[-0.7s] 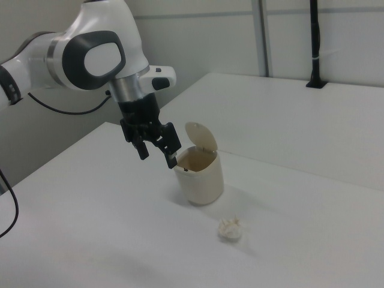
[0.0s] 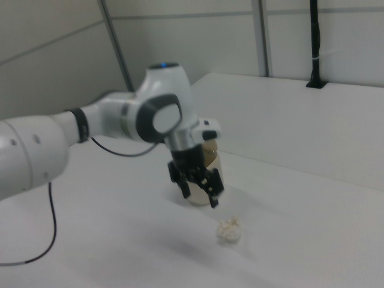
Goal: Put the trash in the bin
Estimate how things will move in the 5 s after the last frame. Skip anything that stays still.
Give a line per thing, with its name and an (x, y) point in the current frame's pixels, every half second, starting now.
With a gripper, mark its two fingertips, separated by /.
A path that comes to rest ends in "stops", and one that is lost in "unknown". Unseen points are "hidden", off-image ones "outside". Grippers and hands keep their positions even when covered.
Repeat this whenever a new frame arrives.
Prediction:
crumpled white tissue: (230, 229) (228, 236) (226, 243) (218, 217) (206, 166) hidden hidden hidden hidden hidden hidden
gripper: (214, 205)/(189, 197) (239, 229)/(219, 224) (234, 231)/(228, 230) (229, 207)/(229, 207) (211, 154)/(211, 154) (200, 135)/(199, 135) (204, 157)/(189, 156) (197, 171)/(170, 168) (196, 171)/(168, 165) (199, 171)/(171, 164) (198, 167)/(170, 157)

